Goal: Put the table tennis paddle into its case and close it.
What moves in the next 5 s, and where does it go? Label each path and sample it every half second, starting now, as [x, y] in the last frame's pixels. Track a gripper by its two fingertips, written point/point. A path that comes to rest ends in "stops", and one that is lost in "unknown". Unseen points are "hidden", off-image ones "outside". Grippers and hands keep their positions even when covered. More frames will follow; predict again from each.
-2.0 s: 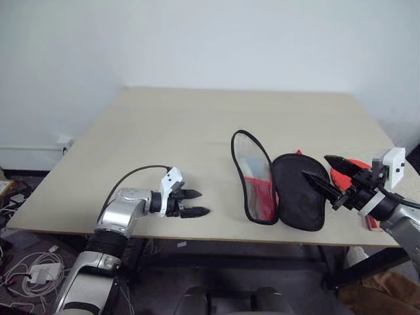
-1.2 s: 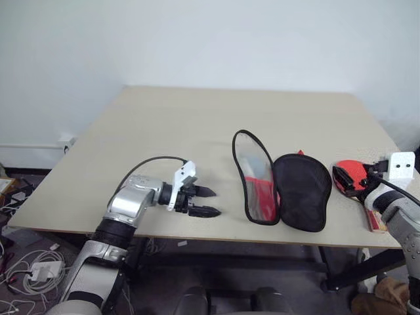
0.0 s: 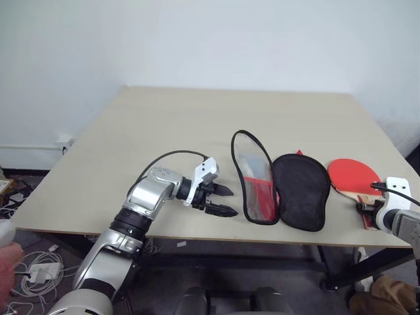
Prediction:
red table tennis paddle: [357, 186] [327, 164] [308, 176] [301, 175] [291, 174] [293, 177] [296, 180] [297, 180] stops
red and black paddle case: [281, 186] [278, 185] [275, 184] [275, 184] [276, 184] [278, 184] [279, 184] [299, 183] [299, 187] stops
left gripper: [238, 213]/[234, 194] [239, 212]/[235, 193] [241, 215]/[238, 196] [243, 215]/[240, 195] [243, 215]/[240, 195] [246, 214]/[243, 195] [249, 214]/[246, 194] [298, 210]/[293, 188] [295, 204]/[286, 187] [290, 204]/[284, 198] [291, 204]/[287, 201]
right gripper: [358, 207]/[373, 205] [327, 185]/[338, 184] [305, 191]/[316, 191] [297, 191]/[309, 190] [289, 190]/[302, 188] [293, 180]/[312, 175] [296, 171]/[322, 162] [344, 109]/[372, 121] [350, 127]/[376, 138] [328, 162]/[355, 161] [332, 168]/[361, 165]

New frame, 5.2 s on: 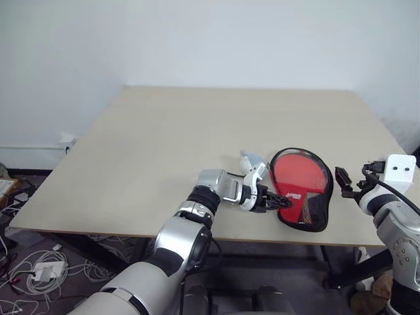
red table tennis paddle: [301, 182] [302, 181] [294, 186] [279, 202] [277, 212] stops
red and black paddle case: [302, 188] [302, 187] [294, 194] [280, 212] [277, 224] stops
blue plush zipper charm: [253, 165] [252, 164] [245, 167] [237, 173] [237, 173] [236, 173] [236, 173] [237, 174] stops
left gripper: [293, 204]/[289, 201] [288, 203]/[285, 200] [275, 208]/[272, 208] [254, 227]/[251, 229] [252, 236]/[248, 240] [254, 230]/[244, 235] [256, 224]/[240, 230] [255, 221]/[248, 212] [279, 227]/[274, 203] [295, 238]/[289, 211] [295, 238]/[289, 211]
right gripper: [337, 167]/[366, 165] [339, 167]/[367, 164] [339, 168]/[367, 165] [338, 167]/[366, 164] [334, 166]/[362, 163] [332, 165]/[360, 161] [330, 164]/[357, 160] [316, 156]/[344, 152] [299, 146]/[327, 142] [286, 145]/[310, 140] [263, 157]/[278, 152]

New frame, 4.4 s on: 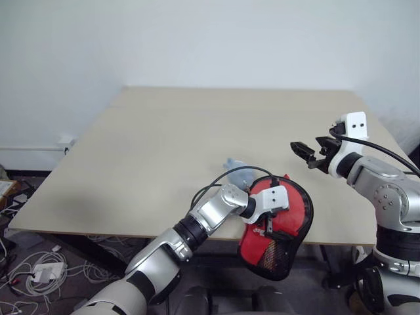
blue plush zipper charm: [240, 174] [239, 175] [239, 175] [243, 171] [263, 155] [300, 159] [332, 182] [334, 216] [331, 249] [310, 277] [290, 283]
left gripper: [295, 238]/[289, 211] [295, 238]/[289, 211] [295, 238]/[289, 211] [295, 237]/[289, 211] [295, 236]/[289, 211] [296, 234]/[290, 210] [299, 232]/[292, 209] [301, 235]/[294, 211] [303, 237]/[295, 212] [302, 237]/[294, 212] [300, 235]/[293, 212]
right gripper: [291, 142]/[316, 138] [268, 155]/[285, 150] [245, 167]/[253, 162] [238, 168]/[241, 164] [260, 152]/[262, 149] [295, 157]/[299, 154] [331, 182]/[334, 179] [333, 216]/[337, 213] [329, 250]/[335, 247] [308, 282]/[315, 280] [298, 289]/[310, 282]

